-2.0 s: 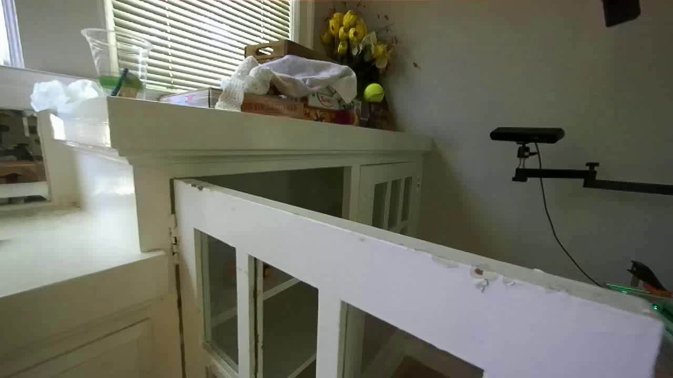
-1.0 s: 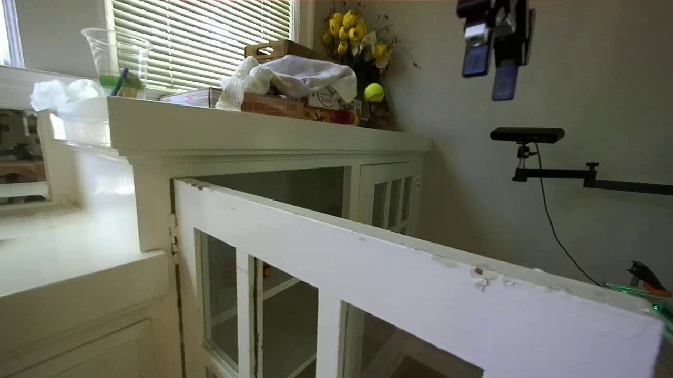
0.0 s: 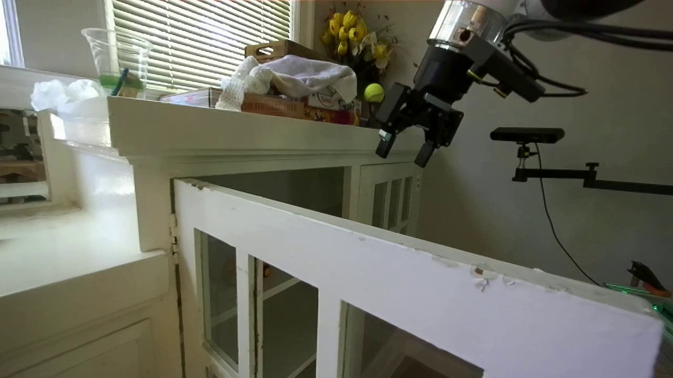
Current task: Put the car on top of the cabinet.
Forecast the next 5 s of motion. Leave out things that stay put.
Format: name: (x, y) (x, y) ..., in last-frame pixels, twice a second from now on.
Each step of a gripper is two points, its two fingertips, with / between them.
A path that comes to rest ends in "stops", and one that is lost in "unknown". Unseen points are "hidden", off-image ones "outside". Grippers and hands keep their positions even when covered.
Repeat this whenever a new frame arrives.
gripper: (417, 167)/(381, 158) (397, 176)/(365, 165) (394, 187)/(357, 172) (391, 198)/(351, 178) (393, 200)/(354, 182) (391, 210)/(352, 193) (369, 214)/(330, 197) (346, 231)/(309, 216) (322, 240)/(287, 226) (302, 244)/(267, 229) (293, 246)/(259, 229)

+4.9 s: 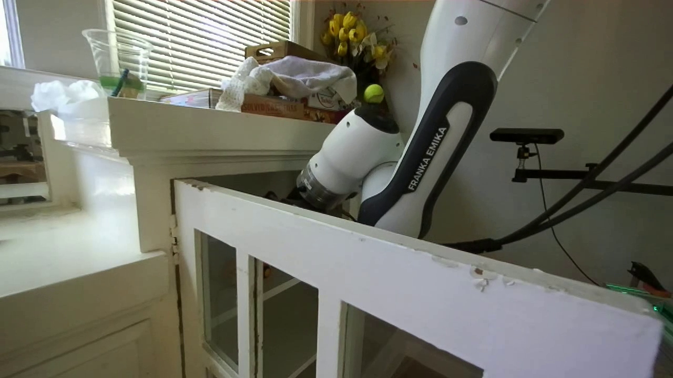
gripper: (295, 246)/(260, 230) (293, 246)/(259, 229) (289, 250)/(255, 233) (274, 254)/(239, 237) (271, 254)/(239, 235) (271, 256)/(240, 238) (267, 257)/(237, 238) (267, 260)/(238, 242) (269, 263)/(242, 246) (270, 268)/(242, 251) (272, 274)/(244, 257)

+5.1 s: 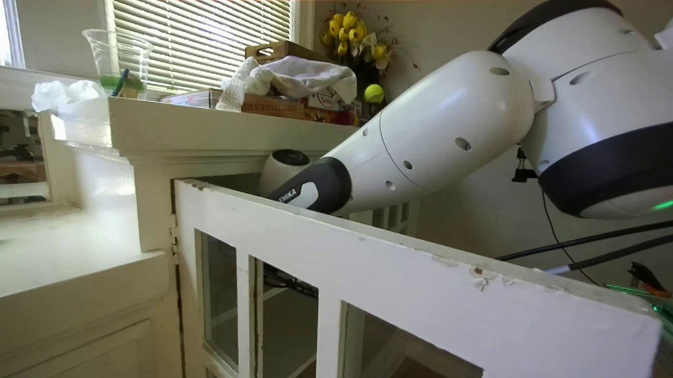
gripper: (272, 274)/(244, 257) (269, 273)/(245, 259) (269, 273)/(246, 259) (278, 270)/(254, 258) (299, 262)/(272, 252) (300, 260)/(268, 247) (296, 265)/(264, 251) (297, 270)/(266, 256) (290, 274)/(260, 259) (279, 271)/(259, 260) (271, 266)/(263, 262)

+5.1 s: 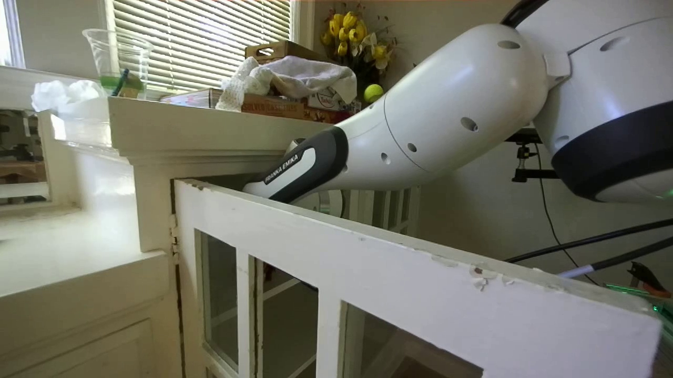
orange and green toy car: (259, 262) (262, 264) hidden hidden hidden hidden (312, 181) (294, 147) (276, 112) (242, 85) (210, 60)
gripper: (270, 266)/(264, 263) (272, 266)/(266, 263) (287, 257)/(281, 254) (301, 236)/(294, 234) (322, 243)/(314, 240) (340, 219)/(331, 216) (337, 183)/(326, 180) (330, 154)/(319, 151) (302, 121)/(291, 117) (275, 97)/(262, 92) (238, 70)/(226, 65)

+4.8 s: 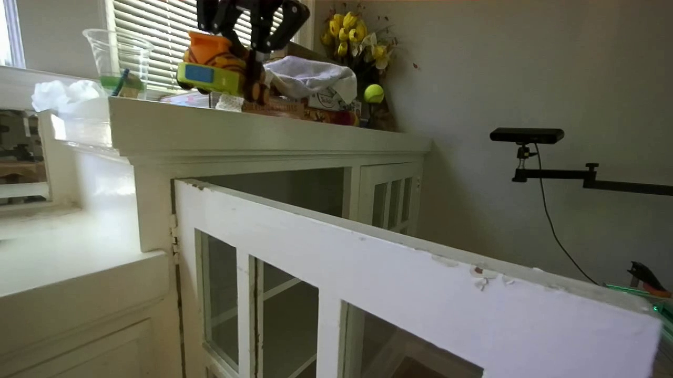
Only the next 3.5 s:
orange and green toy car: (220, 69) (196, 50) (189, 77) (180, 83) (175, 84) stops
gripper: (252, 81)/(240, 76) (224, 62)/(213, 57) (213, 85)/(204, 82) (202, 90)/(193, 87) (203, 82)/(174, 69) (206, 66)/(161, 46) (223, 33)/(163, 11) (246, 29)/(184, 5)

